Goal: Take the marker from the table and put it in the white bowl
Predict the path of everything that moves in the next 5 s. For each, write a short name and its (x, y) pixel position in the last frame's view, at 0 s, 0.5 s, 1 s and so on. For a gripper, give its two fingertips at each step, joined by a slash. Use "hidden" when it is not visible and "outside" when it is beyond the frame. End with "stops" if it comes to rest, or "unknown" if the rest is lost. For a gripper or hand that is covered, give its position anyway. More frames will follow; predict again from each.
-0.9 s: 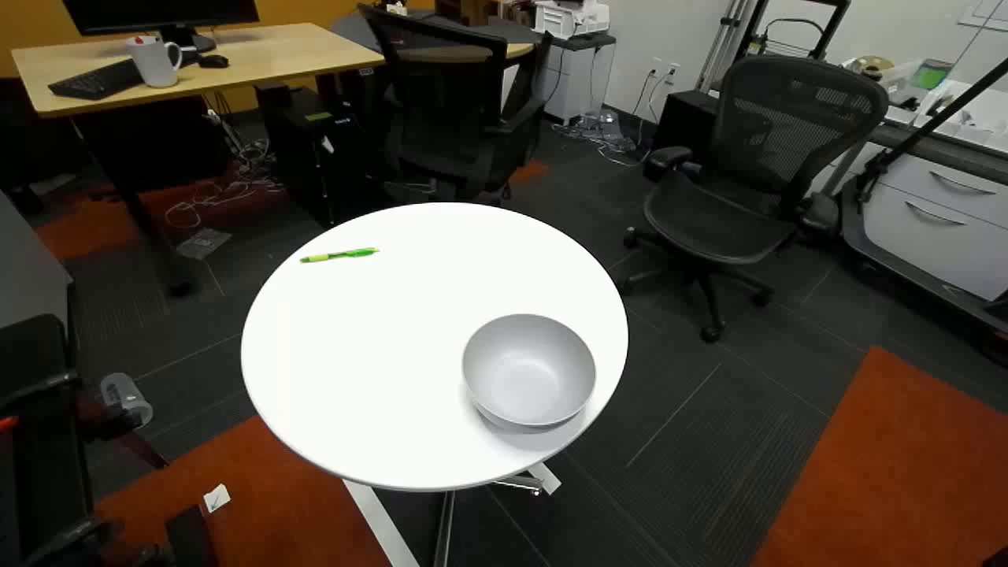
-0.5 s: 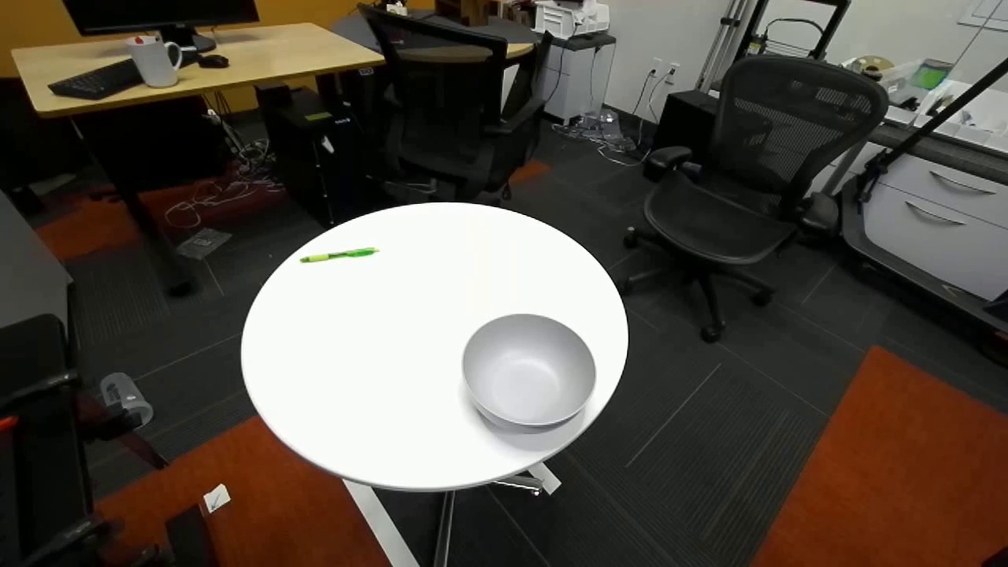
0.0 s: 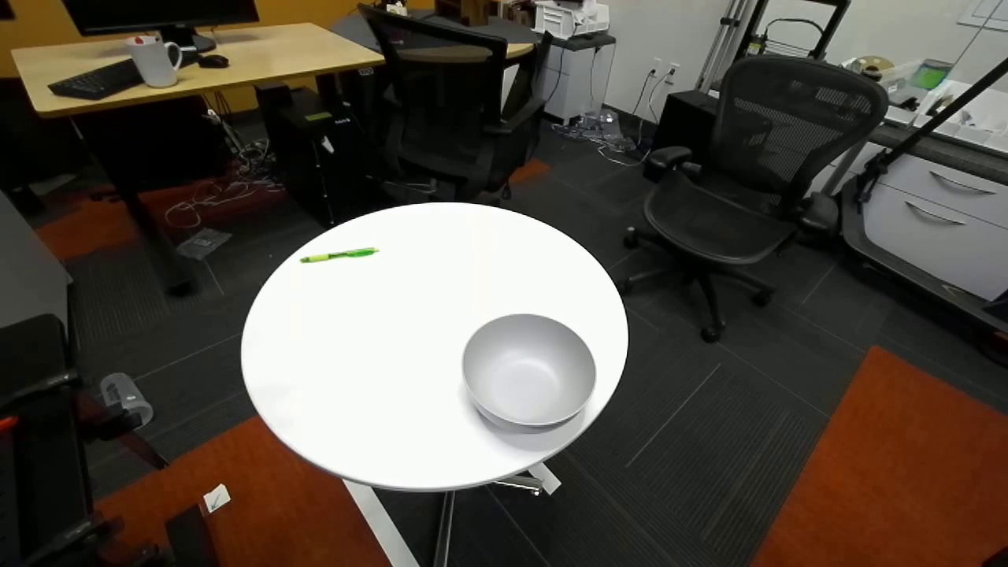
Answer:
green marker pen: (340, 255) (340, 255) (340, 255) (340, 255) (340, 255) (340, 255) (340, 255) (340, 255) (340, 255) (342, 254) (367, 235)
gripper: (1, 14)/outside (145, 83)/(121, 50) (219, 152)/(213, 120) (276, 205)/(274, 173) (311, 224)/(309, 194) (317, 230)/(314, 202) (328, 252)/(325, 225) (337, 260)/(334, 233) (344, 262)/(342, 246) (346, 257)/(346, 254) (373, 235)/(373, 232)

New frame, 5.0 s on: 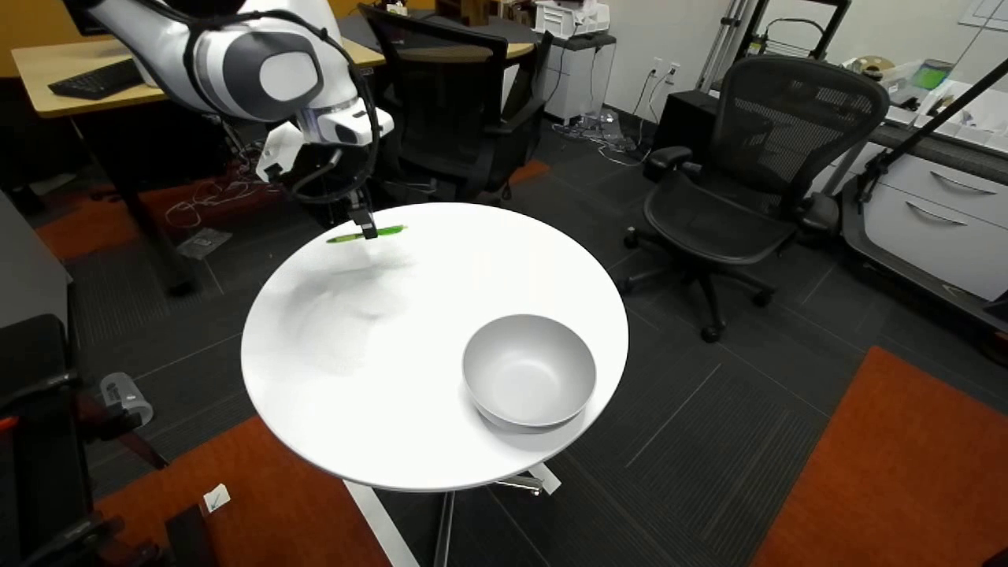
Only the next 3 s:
green marker pen: (367, 235) (420, 205) (460, 236) (499, 273) (518, 326) (535, 375) (527, 375)
gripper: (373, 235)/(373, 232) (425, 205)/(424, 202) (465, 238)/(465, 234) (505, 274)/(505, 269) (536, 304)/(535, 298) (544, 328)/(542, 308) (551, 334)/(545, 288)

